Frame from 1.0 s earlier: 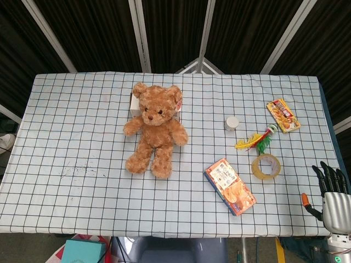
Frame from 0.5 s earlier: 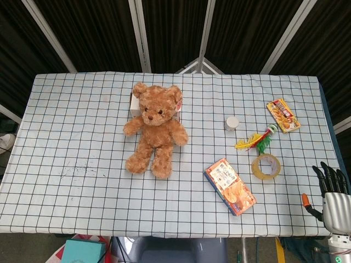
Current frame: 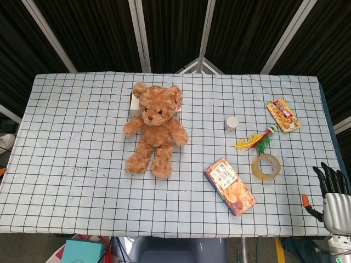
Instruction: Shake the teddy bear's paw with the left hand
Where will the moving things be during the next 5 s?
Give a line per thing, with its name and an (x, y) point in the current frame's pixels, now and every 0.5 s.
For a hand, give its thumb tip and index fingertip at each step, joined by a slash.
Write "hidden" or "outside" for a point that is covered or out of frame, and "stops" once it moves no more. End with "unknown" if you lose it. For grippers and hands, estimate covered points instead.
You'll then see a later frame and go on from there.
left robot hand: (7, 169)/(0, 147) (65, 148)/(57, 123) (106, 139)/(99, 119) (129, 137)/(125, 119) (134, 135)/(132, 119) (134, 134)/(132, 120) (131, 130)/(130, 120) (128, 132)/(126, 123) (132, 132)/(130, 123) (130, 134)/(128, 125) (131, 135)/(128, 125)

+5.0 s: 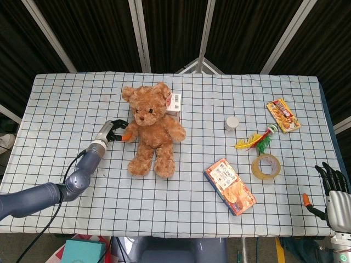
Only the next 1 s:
left robot hand: (131, 135)/(128, 125) (136, 137)/(129, 119) (101, 145)/(94, 111)

